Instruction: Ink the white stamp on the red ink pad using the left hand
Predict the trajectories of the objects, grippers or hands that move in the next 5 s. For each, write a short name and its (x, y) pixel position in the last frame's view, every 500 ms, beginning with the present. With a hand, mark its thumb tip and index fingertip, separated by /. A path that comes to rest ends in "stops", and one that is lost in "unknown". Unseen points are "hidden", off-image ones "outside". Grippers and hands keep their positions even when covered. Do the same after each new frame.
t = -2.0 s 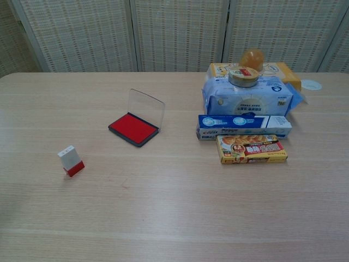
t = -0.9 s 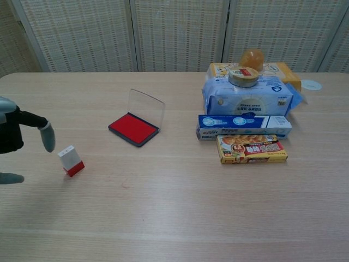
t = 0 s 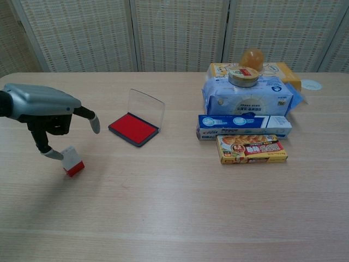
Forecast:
white stamp with red base: (71, 161) (71, 161) (71, 161) (70, 161) (68, 161) (67, 161) (65, 158) (63, 145) (88, 121) (119, 115) (134, 115)
five-fingered robot hand: (62, 158)/(98, 133) (60, 164)/(88, 145) (61, 167)/(84, 151) (62, 166)/(79, 152) (61, 166)/(77, 153) (60, 164)/(75, 151) (58, 162)/(71, 148) (54, 148)/(69, 135) (81, 123)/(95, 111) (113, 116)/(126, 105) (129, 116)/(140, 106)

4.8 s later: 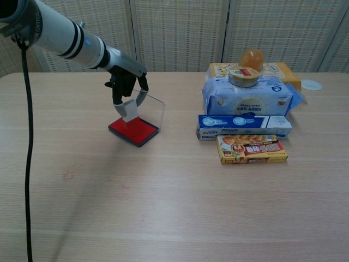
white stamp with red base: (130, 115) (140, 117) (142, 120) (138, 122) (133, 122) (133, 124) (133, 125) (129, 120) (113, 116) (95, 123) (92, 136)
five-fingered robot hand: (125, 115)/(137, 105) (135, 117)/(146, 108) (138, 121)/(148, 111) (134, 123)/(144, 113) (129, 123)/(139, 113) (129, 126)/(139, 115) (129, 127)/(139, 116) (124, 122)/(135, 111) (108, 118)/(119, 107) (89, 126)/(100, 114) (86, 139)/(97, 127)

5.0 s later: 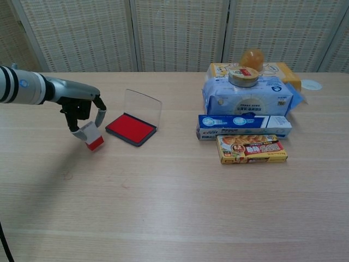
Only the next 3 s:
white stamp with red base: (92, 136) (93, 139) (90, 142) stops
five-fingered robot hand: (86, 139)/(97, 127) (87, 142)/(97, 129) (85, 146)/(95, 133) (90, 143)/(106, 115) (56, 122)/(77, 79) outside outside

